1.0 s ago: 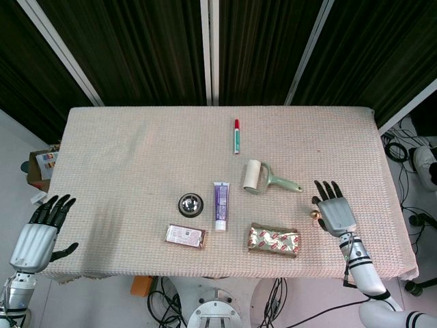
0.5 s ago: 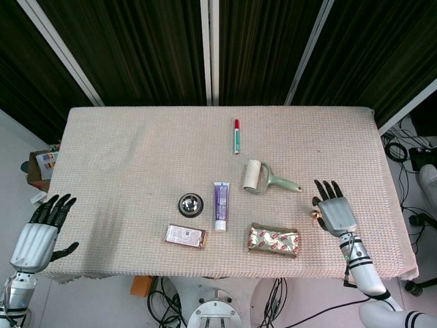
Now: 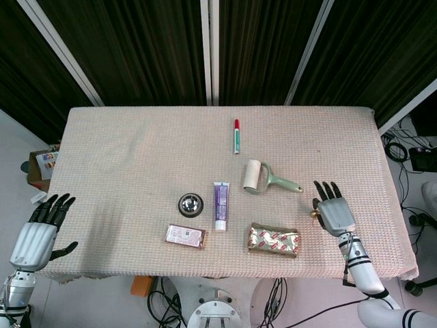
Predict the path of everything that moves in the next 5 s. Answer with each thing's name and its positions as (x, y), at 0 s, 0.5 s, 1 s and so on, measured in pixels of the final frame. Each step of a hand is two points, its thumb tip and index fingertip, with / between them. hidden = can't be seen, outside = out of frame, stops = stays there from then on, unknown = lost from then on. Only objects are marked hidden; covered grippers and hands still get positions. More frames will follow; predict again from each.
small gold bell: (315, 215) (315, 215) (315, 214) (314, 213) (314, 203) (313, 201) hidden (319, 208) (318, 209) (316, 213) (316, 214)
right robot hand: (318, 213)/(315, 207) (317, 212)/(315, 209) (318, 211)/(317, 208) (318, 210)/(317, 206) (320, 199)/(318, 196) (321, 195)/(319, 190) (324, 195)/(323, 190) (322, 205)/(320, 199) (321, 207)/(318, 201) (322, 210)/(318, 202) (325, 215)/(318, 197)

